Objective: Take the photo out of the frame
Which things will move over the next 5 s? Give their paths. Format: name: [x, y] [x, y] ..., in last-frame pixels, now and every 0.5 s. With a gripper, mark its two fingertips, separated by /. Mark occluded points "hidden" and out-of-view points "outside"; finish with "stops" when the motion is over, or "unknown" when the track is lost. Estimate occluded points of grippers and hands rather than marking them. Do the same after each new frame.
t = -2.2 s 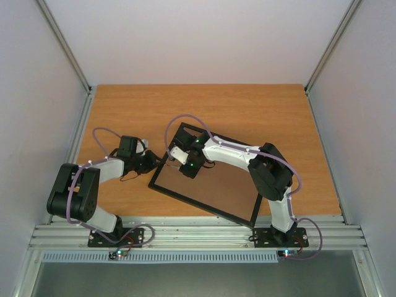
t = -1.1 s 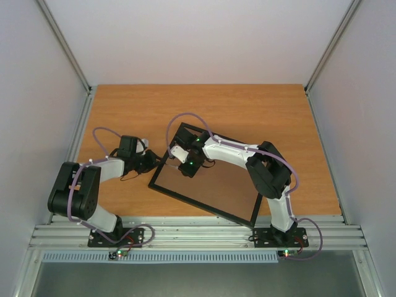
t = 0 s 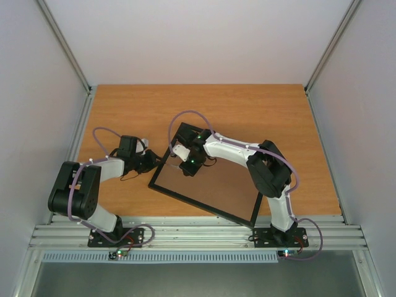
thin clear-handled screwdriver: [177, 167] [177, 166] [176, 162] [172, 158] [175, 159] [180, 162] [180, 163] [181, 163] [180, 163] [180, 163] [177, 159]
robot's right gripper: [185, 173]/[185, 171] [184, 173]/[184, 171] [180, 167]/[181, 165] [168, 159]/[169, 157] [180, 166]/[181, 164] [183, 166]/[183, 164] [180, 163]/[181, 161] [182, 166]/[183, 164] [181, 168]/[182, 166] [180, 167]/[181, 166] [176, 160]/[177, 158]

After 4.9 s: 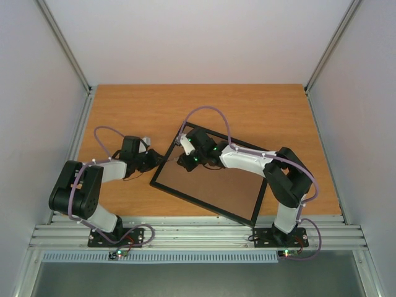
thin clear-handled screwdriver: [178, 160] [174, 156] [174, 150] [194, 140] [245, 141] [288, 153] [293, 160] [291, 163] stops
robot's left gripper: [163, 160]/[166, 159] [163, 160]/[165, 159] [163, 160]/[165, 159] [160, 163]/[164, 162] [154, 165]/[162, 162] [149, 173]/[160, 169] [148, 176]/[159, 171] [148, 177]/[159, 172] [150, 183]/[159, 177] [150, 190]/[159, 183] [146, 184]/[156, 178]
robot's right gripper: [177, 162]/[178, 160] [172, 156]/[173, 154] [164, 147]/[164, 145] [181, 141]/[182, 139] [249, 133]/[251, 132] [290, 147]/[292, 148] [292, 154]/[294, 158] [286, 155]/[292, 164] [261, 149]/[273, 152] [202, 190]/[211, 178] [217, 186]/[230, 173]

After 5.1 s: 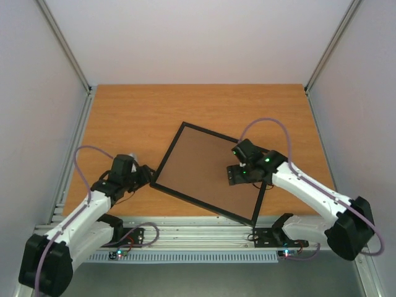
black picture frame: [215, 168] [215, 168] [210, 161] [201, 151] stops
brown backing board: [215, 168] [215, 168] [210, 161] [201, 151] stops
robot's left gripper: [145, 178]/[156, 172] [152, 175]/[164, 172] [152, 175]/[163, 172] [151, 179]/[162, 175] [153, 182]/[160, 180] [152, 187]/[158, 185] [154, 186]/[157, 185] stops
robot's right gripper: [229, 179]/[247, 170] [250, 183]/[270, 184] [241, 169]/[259, 172] [233, 141]/[248, 142] [217, 156]/[232, 149] [197, 180]/[206, 164] [182, 196]/[184, 177] [179, 202]/[175, 185] [174, 196]/[169, 184] [168, 188]/[164, 183] [166, 184]/[164, 182]

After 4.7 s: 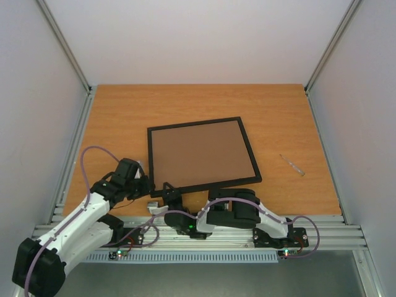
black picture frame: [200, 154] [199, 152] [198, 142] [195, 132] [194, 122] [195, 115] [202, 119] [201, 133] [196, 147] [191, 155] [191, 157]
sunflower photo with white border: hidden hidden hidden hidden hidden [196, 114] [203, 120] [202, 135] [197, 149] [191, 157] [191, 159]
brown backing board: [200, 154] [199, 152] [198, 142] [195, 132] [193, 123] hidden hidden hidden hidden hidden hidden
robot's left gripper: [151, 187]/[155, 186] [147, 180]/[151, 178] [118, 159]/[128, 155] [112, 167]/[124, 161] [124, 171]/[136, 164] [134, 174]/[146, 168] [142, 178]/[154, 172] [151, 184]/[160, 176] [149, 186]/[158, 176] [144, 184]/[155, 175] [142, 182]/[154, 174]
robot's right gripper: [166, 185]/[164, 183] [164, 181]/[162, 180] [164, 166]/[163, 164] [166, 132]/[166, 127] [161, 98]/[164, 92] [188, 76]/[194, 70] [218, 79]/[225, 76] [247, 109]/[252, 110] [244, 140]/[248, 143] [235, 161]/[239, 164] [229, 160]/[243, 169]

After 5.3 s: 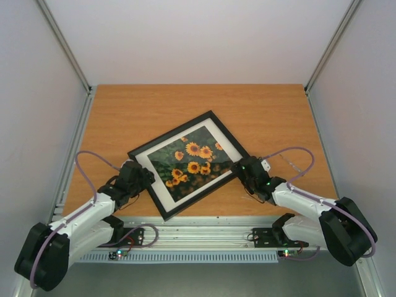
black picture frame: [191, 158] [191, 158] [191, 158] [193, 159] [201, 159] [205, 160] [205, 160] [205, 160] [206, 160] [208, 159] [207, 154]
sunflower photo with white border: [191, 160] [191, 160] [191, 160] [193, 161] [201, 162] [205, 163] stops
robot's left gripper: [141, 183]/[153, 174] [137, 182]/[152, 175] [138, 181]/[153, 175] [143, 178]/[157, 175] [151, 171]/[164, 168] [152, 165]/[165, 162] [151, 172]/[163, 169] [153, 174]/[162, 172] [155, 171]/[160, 170] [156, 166]/[161, 165] [155, 162]/[160, 161]
robot's right gripper: [231, 165]/[249, 174] [235, 155]/[257, 153] [228, 145]/[243, 139] [235, 152]/[245, 148] [248, 164]/[256, 161] [251, 160]/[258, 158] [251, 159]/[257, 157] [251, 159]/[257, 157] [252, 159]/[257, 157] [254, 160]/[259, 157] [254, 157]/[259, 154]

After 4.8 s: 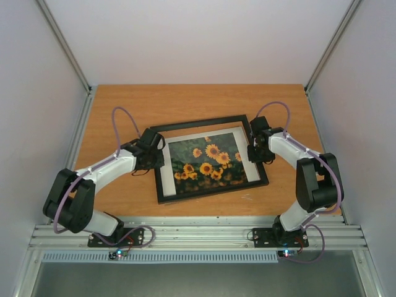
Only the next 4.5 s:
black picture frame: [207, 155] [206, 152] [189, 140] [161, 143] [158, 142] [158, 142] [158, 142] [157, 141] [150, 138] [136, 139]
robot's left gripper: [155, 162]/[160, 161] [154, 161]/[159, 160] [139, 152]/[144, 151] [115, 165]/[120, 163] [110, 166]/[118, 161] [125, 157]/[141, 152] [168, 154]/[183, 160] [177, 160]/[189, 167] [172, 154]/[179, 157] [164, 148]/[168, 148]
robot's right gripper: [254, 157]/[260, 155] [254, 155]/[259, 153] [238, 138]/[242, 136] [206, 119]/[206, 119] [198, 128]/[201, 126] [226, 144]/[235, 142] [227, 152]/[238, 151] stops

